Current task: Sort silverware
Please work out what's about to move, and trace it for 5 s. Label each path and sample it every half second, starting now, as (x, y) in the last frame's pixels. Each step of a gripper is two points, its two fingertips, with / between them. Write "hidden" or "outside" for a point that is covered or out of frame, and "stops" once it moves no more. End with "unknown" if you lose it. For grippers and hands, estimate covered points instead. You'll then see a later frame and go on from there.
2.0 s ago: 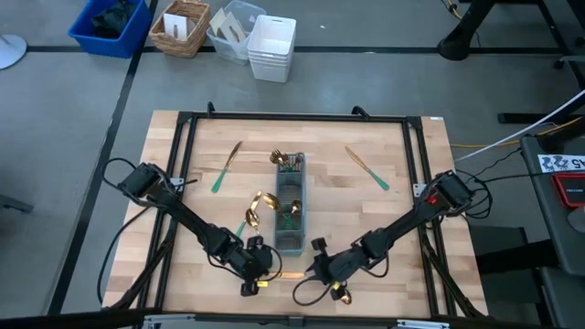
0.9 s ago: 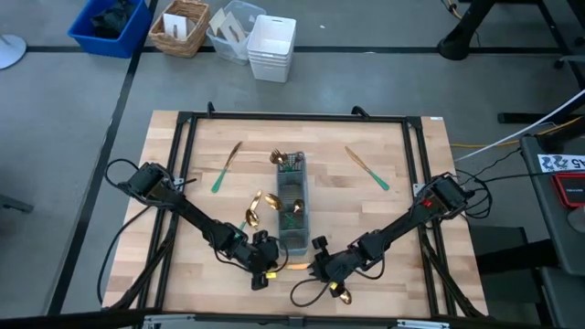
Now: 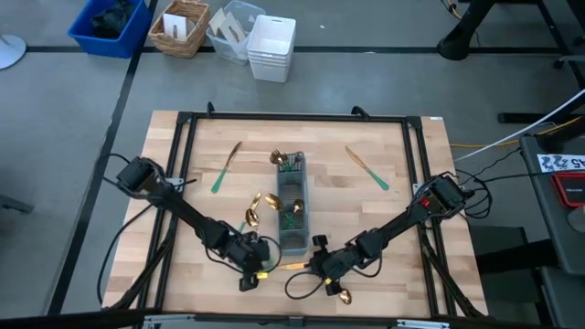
robot's left gripper: (262, 269)/(262, 270) (255, 269)/(255, 275) (251, 272)/(250, 282) (249, 264)/(250, 274) (248, 268)/(248, 278) (249, 267)/(248, 277) (250, 267)/(249, 272) (250, 267)/(250, 272) (251, 267)/(250, 271) (250, 267)/(250, 271) (247, 264)/(246, 268)

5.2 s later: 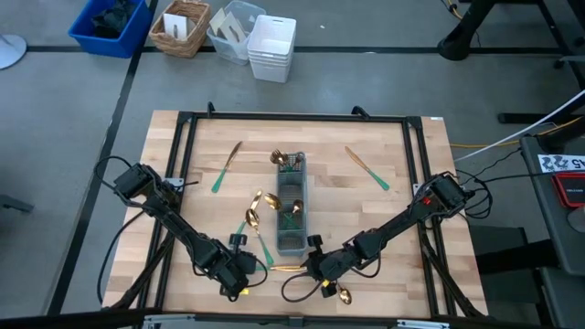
gold knife with green handle: (278, 269) (278, 269) (278, 269) (278, 269) (278, 269) (278, 269) (278, 269) (277, 269) (274, 268) (271, 268) (267, 262)
robot's right gripper: (302, 273)/(301, 267) (304, 276)/(302, 270) (306, 274)/(305, 269) (305, 272)/(305, 266) (307, 271)/(307, 265) (308, 274)/(308, 269) (308, 271)/(308, 271) (308, 271)/(308, 271) (308, 273)/(308, 272) (310, 266)/(310, 264) (316, 254)/(316, 252)

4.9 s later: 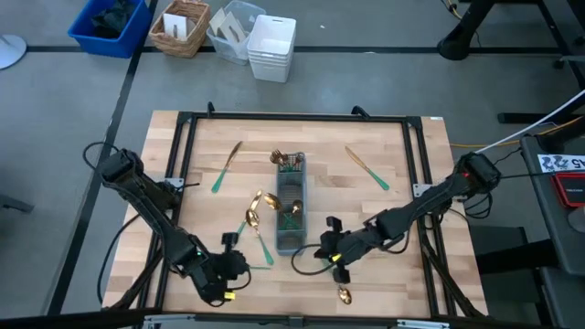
gold knife with green handle: (269, 268) (261, 241) (273, 207) (288, 203) (293, 204) (296, 204) (296, 198) (297, 183) (300, 173) (304, 185) (298, 192)
robot's left gripper: (249, 267)/(249, 268) (251, 243)/(251, 244) (258, 214)/(258, 214) (265, 212)/(265, 213) (271, 214)/(271, 215) (273, 211)/(274, 212) (274, 212)/(275, 214) (268, 203)/(273, 213) (252, 199)/(257, 209) stops
robot's right gripper: (315, 257)/(315, 256) (323, 223)/(323, 221) (324, 208)/(324, 202) (315, 198)/(316, 181) (315, 207)/(313, 190) (315, 206)/(313, 191) (314, 200)/(314, 198) (313, 187)/(313, 186) (314, 170)/(314, 170) (317, 179)/(317, 178) (303, 185)/(303, 183)

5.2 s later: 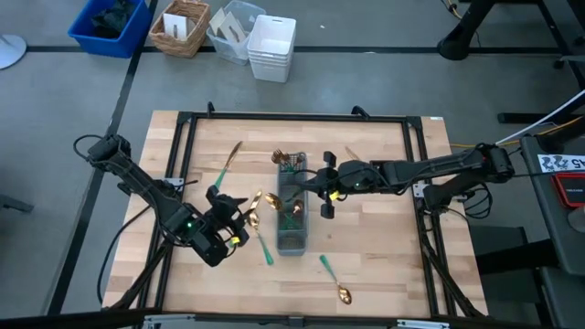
robot's left gripper: (249, 200)/(255, 208) (240, 211)/(246, 219) (237, 210)/(244, 217) (241, 212)/(247, 216) (246, 209)/(251, 213) (249, 213)/(253, 217) (251, 215)/(251, 215) (251, 215)/(251, 215) (250, 214)/(253, 217) (252, 215)/(254, 217) (255, 217)/(256, 218)
robot's right gripper: (301, 186)/(302, 184) (299, 185)/(300, 179) (306, 174)/(306, 167) (327, 185)/(327, 178) (333, 189)/(334, 182) (334, 189)/(335, 182) stops

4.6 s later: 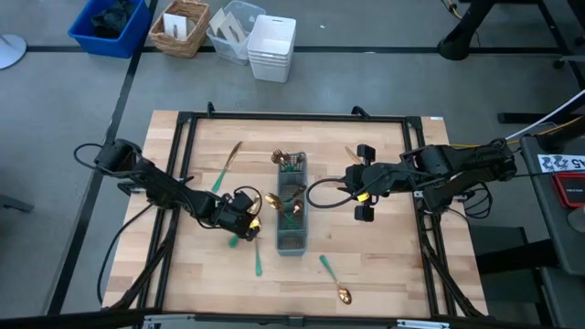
gold spoon with green handle: (256, 245) (255, 244) (251, 245) (261, 232) (270, 218) (280, 206) (287, 205) (289, 211) stops
robot's left gripper: (253, 216)/(255, 218) (255, 217)/(256, 218) (257, 218)/(257, 218) (255, 226)/(255, 226) (265, 210)/(265, 210) (271, 170)/(271, 170) (288, 187)/(288, 187) (289, 197)/(289, 198) (287, 198)/(288, 205) (286, 204)/(287, 212) (286, 204)/(287, 212)
robot's right gripper: (339, 189)/(339, 183) (339, 190)/(339, 183) (339, 190)/(339, 183) (353, 182)/(354, 175) (371, 166)/(374, 161) (376, 178)/(379, 173) (373, 175)/(377, 171) (380, 162)/(384, 159) (375, 163)/(379, 160) (374, 167)/(378, 164) (371, 173)/(374, 170)

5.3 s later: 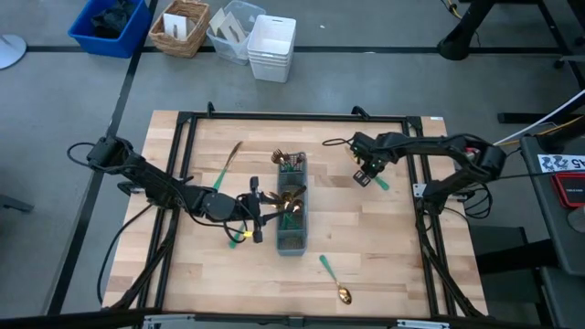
gold knife with green handle: (367, 169) (366, 170) (362, 183) (359, 199) (354, 206) stops
robot's left gripper: (286, 204)/(287, 212) (286, 205)/(286, 212) (286, 205)/(286, 212) (286, 205)/(286, 212) (286, 205)/(286, 212) (286, 205)/(286, 212) (286, 216)/(286, 224) (280, 263)/(277, 271) (288, 274)/(286, 282) stops
robot's right gripper: (368, 172)/(371, 169) (367, 178)/(369, 175) (366, 190)/(367, 189) (362, 201)/(362, 201) (363, 202)/(364, 201) (377, 206)/(377, 206) (364, 214)/(364, 209) (355, 209)/(357, 202) (353, 208)/(354, 200) (357, 212)/(357, 204) (358, 216)/(358, 212)

